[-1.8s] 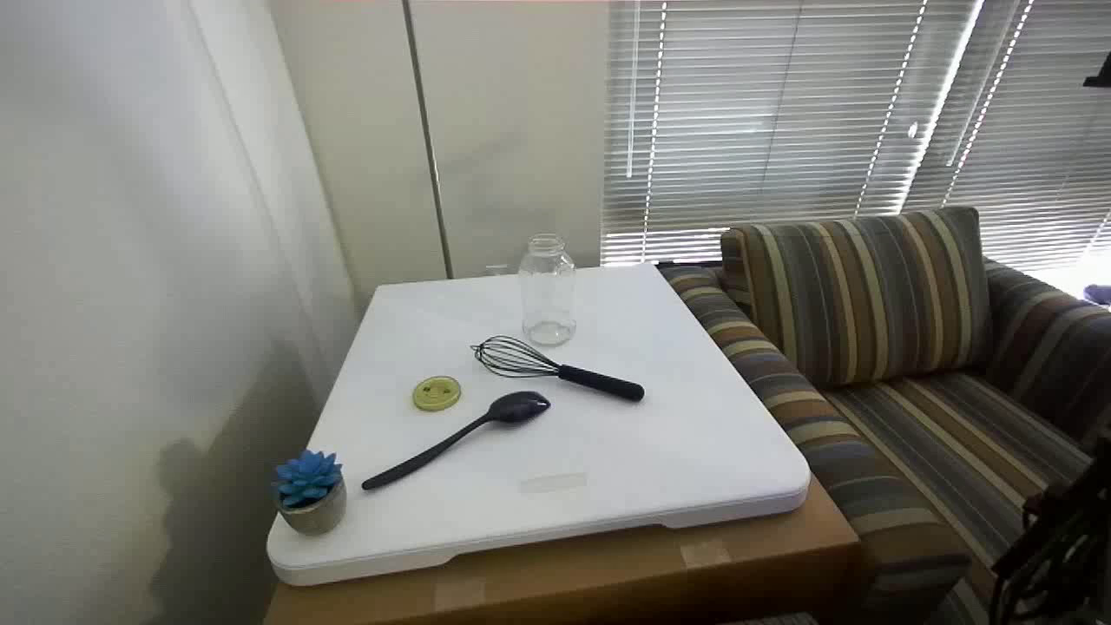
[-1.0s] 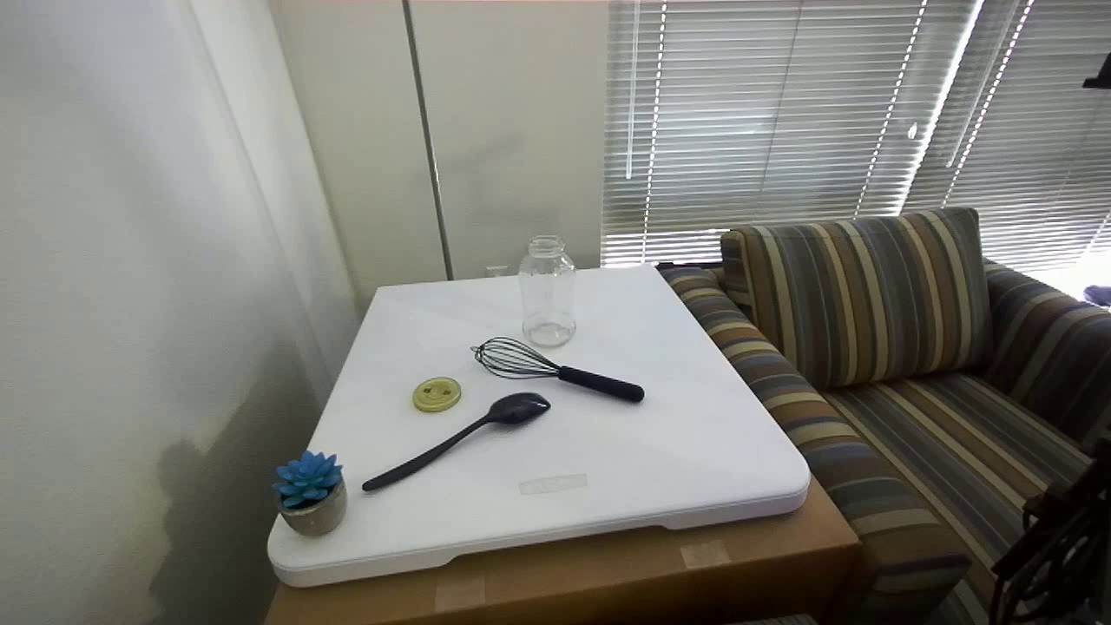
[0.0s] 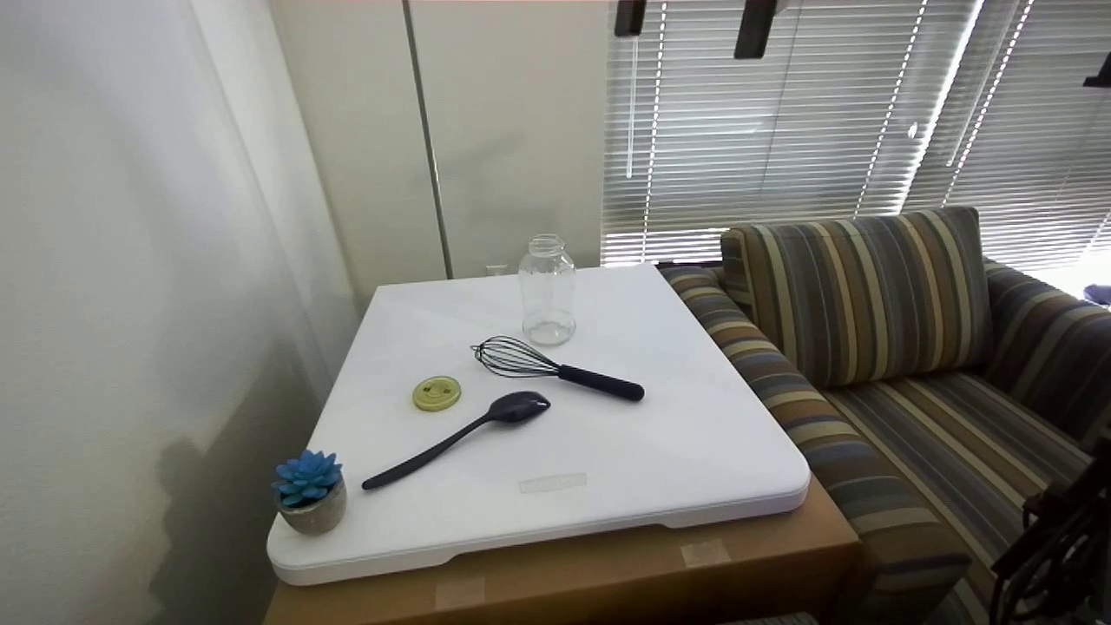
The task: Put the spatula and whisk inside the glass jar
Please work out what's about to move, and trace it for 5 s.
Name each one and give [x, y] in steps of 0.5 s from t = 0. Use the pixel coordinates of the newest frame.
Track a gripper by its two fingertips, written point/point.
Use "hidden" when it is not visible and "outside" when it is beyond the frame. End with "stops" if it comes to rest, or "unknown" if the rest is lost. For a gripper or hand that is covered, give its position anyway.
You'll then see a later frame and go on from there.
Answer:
gripper: [735, 55]/[627, 34] [631, 167]/[523, 149] [616, 192]/[508, 176] [617, 287]/[510, 288] [639, 348]/[544, 339] [621, 329]/[535, 308] [603, 363]/[541, 319] [603, 394]/[544, 348] [600, 409]/[554, 356] [564, 432]/[527, 376] [551, 416]/[513, 365]

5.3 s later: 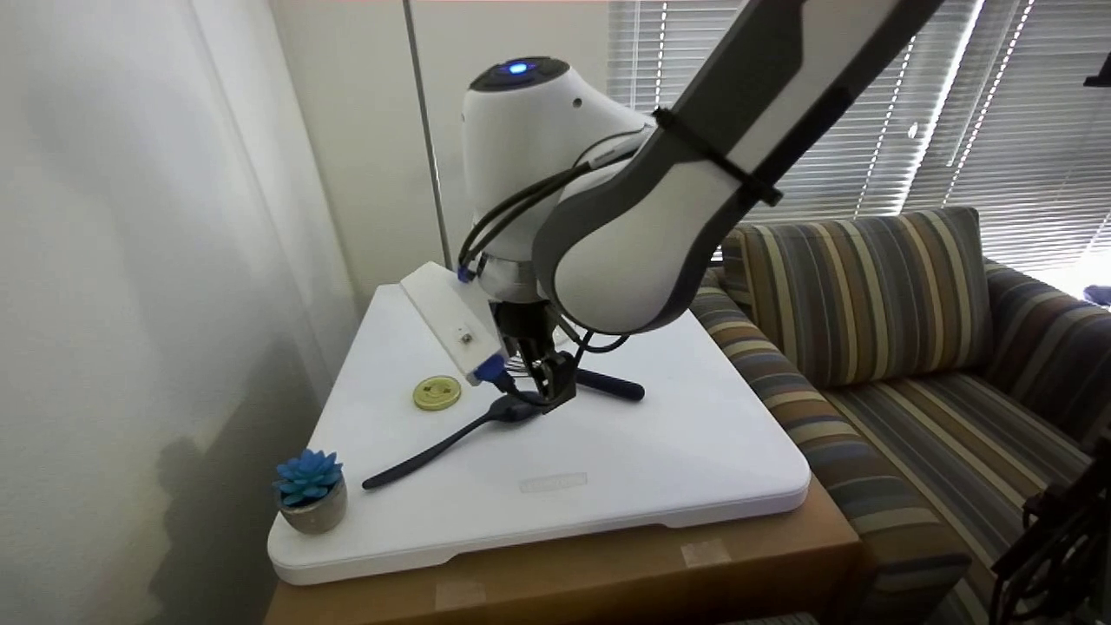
gripper: [546, 406]/[506, 359] [546, 391]/[507, 348] [526, 417]/[480, 371] [534, 430]/[486, 387] [531, 401]/[488, 361] [556, 399]/[519, 361] [548, 408]/[519, 368] [529, 407]/[504, 362] [510, 397]/[483, 346] [520, 422]/[489, 367] [533, 435]/[504, 379]

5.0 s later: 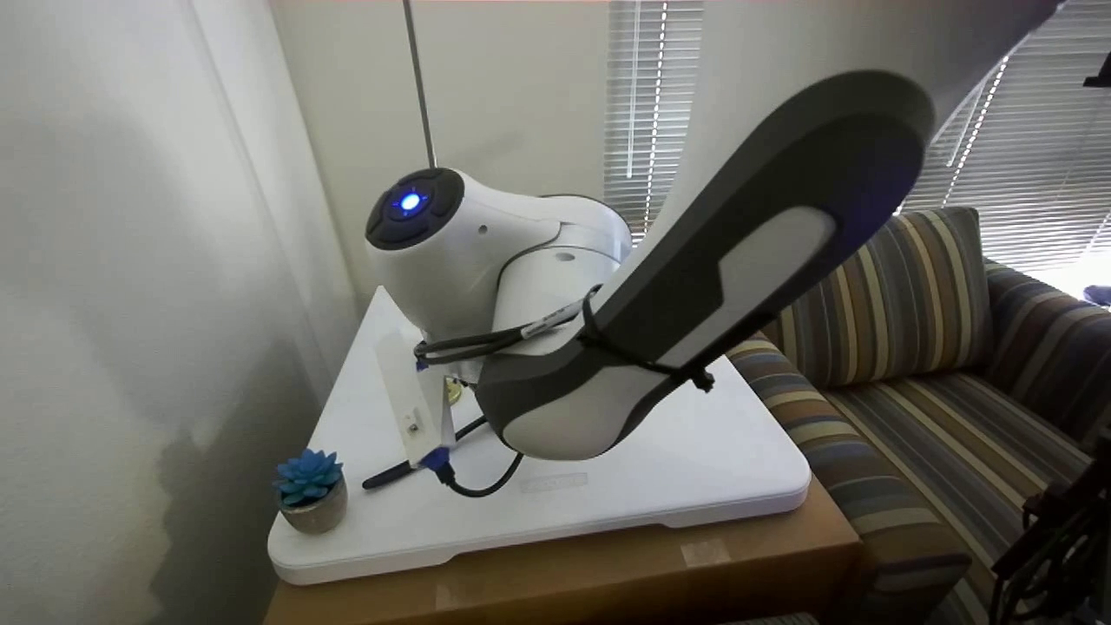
black spoon spatula: [464, 436] [464, 436] [464, 436] [464, 436] [464, 436] [464, 436] [464, 436] [464, 434] [462, 429] [463, 419] [466, 411]
gripper: [533, 435]/[504, 379] [537, 444]/[511, 387] [533, 431]/[509, 375] [524, 435]/[499, 380] [516, 436]/[493, 379] [515, 439]/[493, 382] [514, 436]/[494, 379] [512, 426]/[498, 381] [505, 414]/[497, 390] [506, 398]/[500, 382] [504, 388]/[500, 377]

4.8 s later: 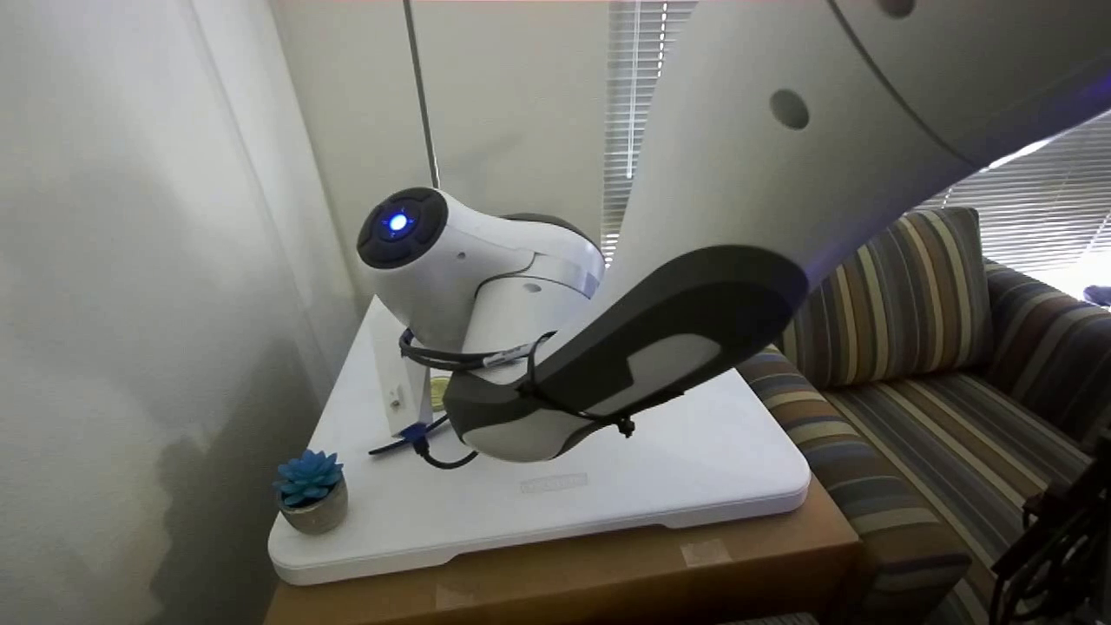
black spoon spatula: [465, 413] [467, 409] [467, 399] [468, 392] [476, 385] [487, 355] [473, 337] [438, 335] [425, 318] [417, 252] [432, 184]
gripper: [504, 389]/[500, 377] [504, 385]/[500, 375] [503, 373]/[501, 367] [501, 372]/[501, 369] [507, 367]/[507, 365] [519, 344]/[518, 341] [515, 322]/[514, 320] [472, 332]/[472, 329] [467, 316]/[467, 313] [459, 262]/[459, 260] [465, 170]/[465, 167]

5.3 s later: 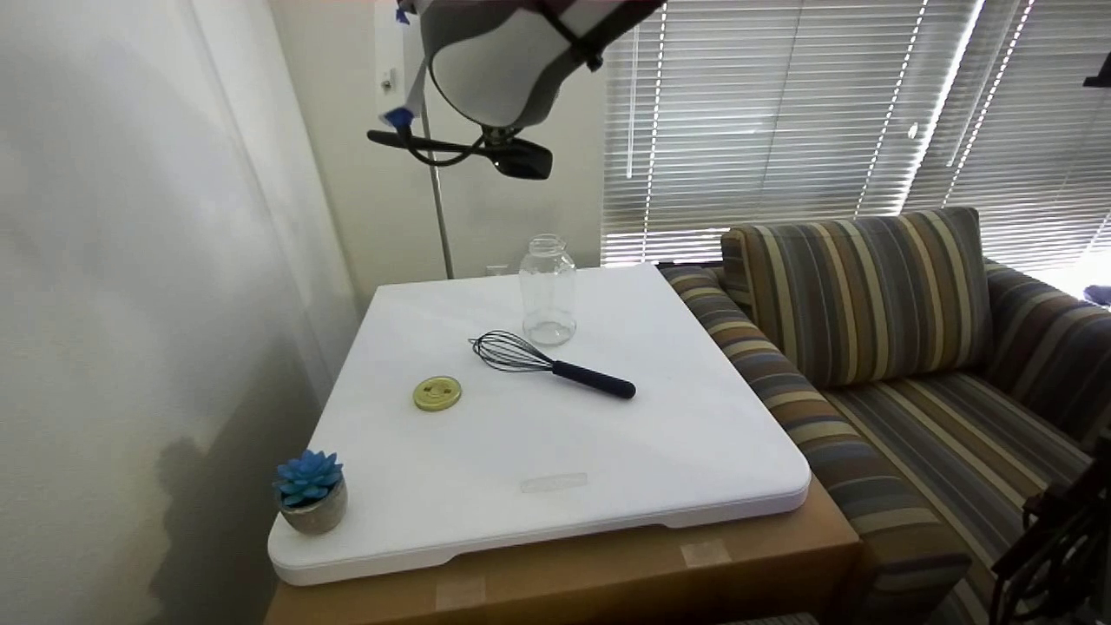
black spoon spatula: [467, 151] [511, 152] [538, 147] [556, 135] [587, 104] [625, 89] [640, 124] [642, 140] [638, 155] [627, 158] [613, 156]
gripper: [503, 140]/[503, 138] [551, 138]/[550, 136] [568, 124]/[567, 121] [568, 129]/[568, 126] [612, 67]/[611, 64] [641, 44]/[640, 42] [651, 98]/[650, 96] [653, 107]/[652, 105] [645, 127]/[644, 125] [638, 127]/[637, 125] [615, 122]/[613, 120]

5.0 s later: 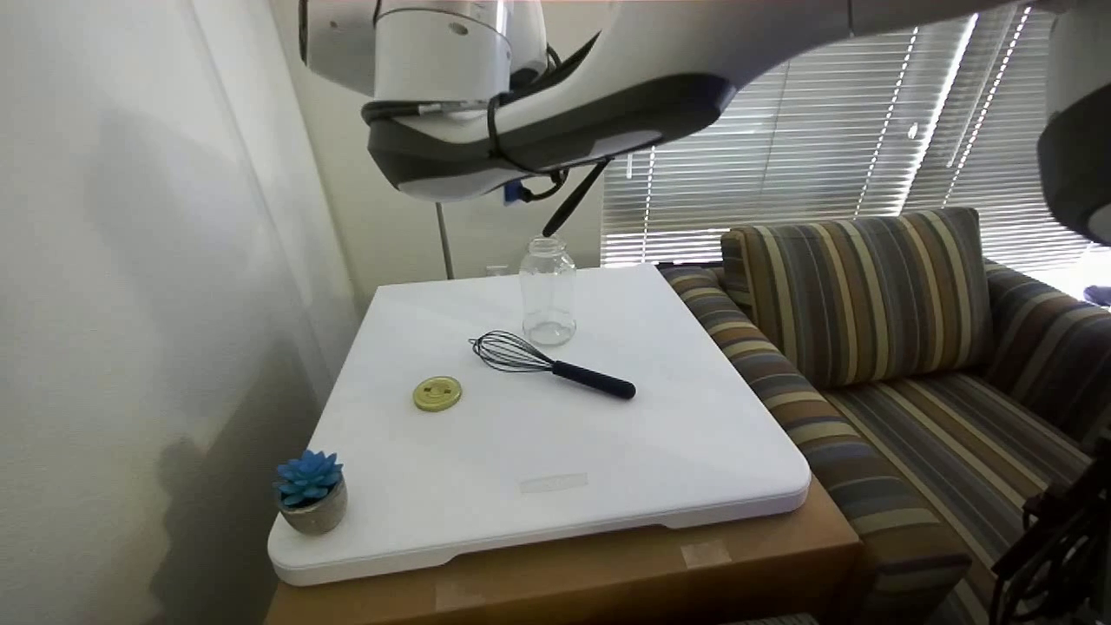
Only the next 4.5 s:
black spoon spatula: [613, 156] [602, 156] [603, 159] [596, 173] [586, 194] [576, 211] [561, 227] [552, 238] [550, 244] [549, 250]
gripper: [615, 122]/[613, 120] [598, 123]/[596, 122] [598, 118]/[596, 117] [600, 137]/[598, 136] [585, 160]/[582, 159] [566, 176]/[564, 176] [551, 187]/[548, 187] [538, 198]/[535, 198] [540, 204]/[537, 204] [539, 213]/[536, 213]

